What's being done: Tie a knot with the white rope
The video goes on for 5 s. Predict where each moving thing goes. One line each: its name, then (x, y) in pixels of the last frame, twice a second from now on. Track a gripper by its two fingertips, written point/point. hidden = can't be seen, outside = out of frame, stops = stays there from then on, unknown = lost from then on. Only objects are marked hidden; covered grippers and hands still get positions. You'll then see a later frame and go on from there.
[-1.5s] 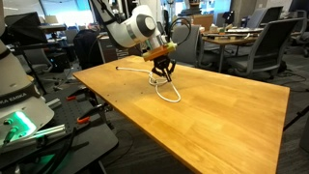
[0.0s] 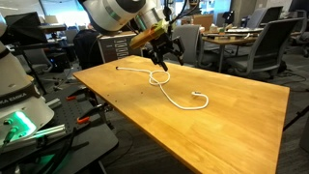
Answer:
gripper: (181, 65)/(167, 70) (160, 61)/(146, 70) (144, 50)/(135, 61) (141, 59)/(131, 68) (138, 80)/(127, 87) (138, 77)/(127, 84) (138, 62)/(128, 70) (135, 68)/(124, 74) (137, 64)/(126, 70) (144, 56)/(132, 61) (141, 61)/(128, 65)

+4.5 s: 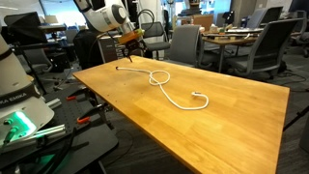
white rope: (164, 87) (164, 87) (164, 87) (164, 87) (164, 87) (164, 87) (162, 85) (155, 73) (145, 57) (143, 51) (149, 55)
gripper: (144, 56)/(132, 61) (141, 61)/(128, 65) (146, 59)/(135, 64) (150, 64)/(140, 68) (152, 68)/(144, 72) (150, 70)/(148, 71) (149, 67)/(149, 68) (139, 41)/(138, 41) (131, 6)/(130, 7) outside outside

